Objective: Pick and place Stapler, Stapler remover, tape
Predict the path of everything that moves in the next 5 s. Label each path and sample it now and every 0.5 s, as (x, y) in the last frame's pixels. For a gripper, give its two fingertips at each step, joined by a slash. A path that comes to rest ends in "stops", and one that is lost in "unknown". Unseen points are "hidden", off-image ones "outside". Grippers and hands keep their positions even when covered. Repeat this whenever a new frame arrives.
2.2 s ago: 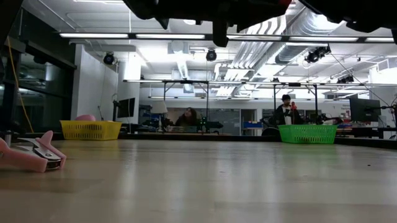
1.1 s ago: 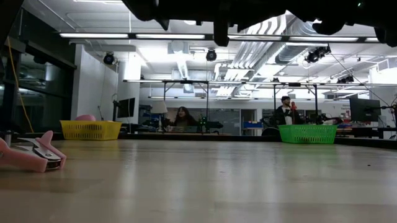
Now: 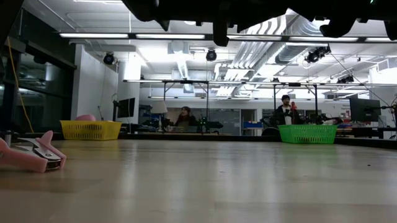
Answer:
robot's left gripper: (285, 0)/(285, 3) (284, 2)/(284, 7) (269, 24)/(272, 35) (253, 52)/(253, 65) (238, 81)/(231, 94) (219, 100)/(208, 112) (210, 106)/(197, 117) (201, 110)/(187, 121) (198, 112)/(184, 122) (171, 111)/(153, 116) (135, 106)/(104, 104)
robot's right gripper: outside outside (267, 18)/(268, 16) (280, 58)/(283, 56) (283, 72)/(286, 71) (286, 102)/(289, 101) (295, 118)/(298, 118) (293, 117)/(298, 117) (289, 115)/(298, 115) (269, 94)/(275, 96) (269, 82)/(273, 85)

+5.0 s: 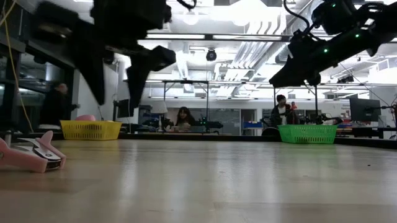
pink staple remover: (29, 154) (29, 154) (29, 154) (29, 154) (29, 154) (37, 153) (53, 151) (134, 121) (236, 40) (259, 18) (266, 7)
robot's left gripper: (135, 106)/(104, 104) (111, 99)/(69, 90) (112, 105)/(37, 96) (77, 145)/outside (72, 150)/outside (46, 169)/outside (36, 172)/(13, 176) (139, 127)/(125, 130) (231, 51)/(227, 56) (252, 32)/(251, 37) (256, 23)/(255, 28)
robot's right gripper: (269, 82)/(273, 85) (273, 75)/(275, 79) (282, 67)/(283, 72) (277, 62)/(279, 68) (279, 65)/(280, 72) (283, 63)/(283, 70) (284, 63)/(284, 70) (287, 54)/(283, 63) (287, 28)/(278, 30) (292, 13)/(279, 12) outside

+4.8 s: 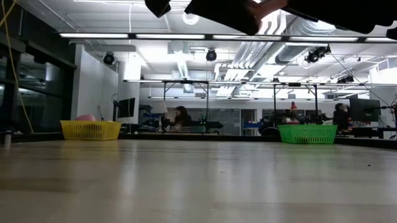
pink staple remover: (265, 8) (268, 5) (270, 2) (268, 5) (266, 14) (263, 29) (279, 44) (322, 52) hidden hidden hidden
robot's left gripper: (256, 25)/(255, 30) (257, 22)/(257, 27) (263, 16)/(263, 20) (262, 16)/(263, 22) (259, 19)/(258, 29) (253, 21)/(251, 33) (227, 30)/(222, 44) (178, 32)/(172, 45) (158, 71)/(152, 84) (196, 79)/(187, 94) (214, 63)/(206, 71)
robot's right gripper: (285, 5)/(270, 3) (283, 3)/(270, 1) (276, 2)/(270, 0) outside (273, 6)/(269, 6) (272, 9)/(268, 9) (279, 29)/(277, 30) (327, 38)/(322, 43) (392, 6)/(381, 17) outside outside

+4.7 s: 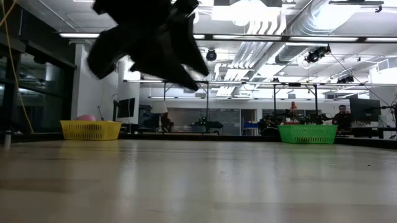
robot's left gripper: (209, 73)/(200, 86) (196, 40)/(188, 45) (153, 31)/(145, 33) (134, 41)/(126, 44) (130, 59)/(130, 63) (142, 58)/(136, 63) (138, 40)/(129, 42) (126, 48)/(117, 49) (126, 48)/(116, 51) (115, 43)/(102, 45) (118, 37)/(111, 35)
robot's right gripper: outside outside outside outside outside/(386, 11) (396, 26)/(382, 44) outside (343, 6)/(328, 19) (325, 37)/(317, 45) (326, 40)/(318, 51) (327, 40)/(318, 51)

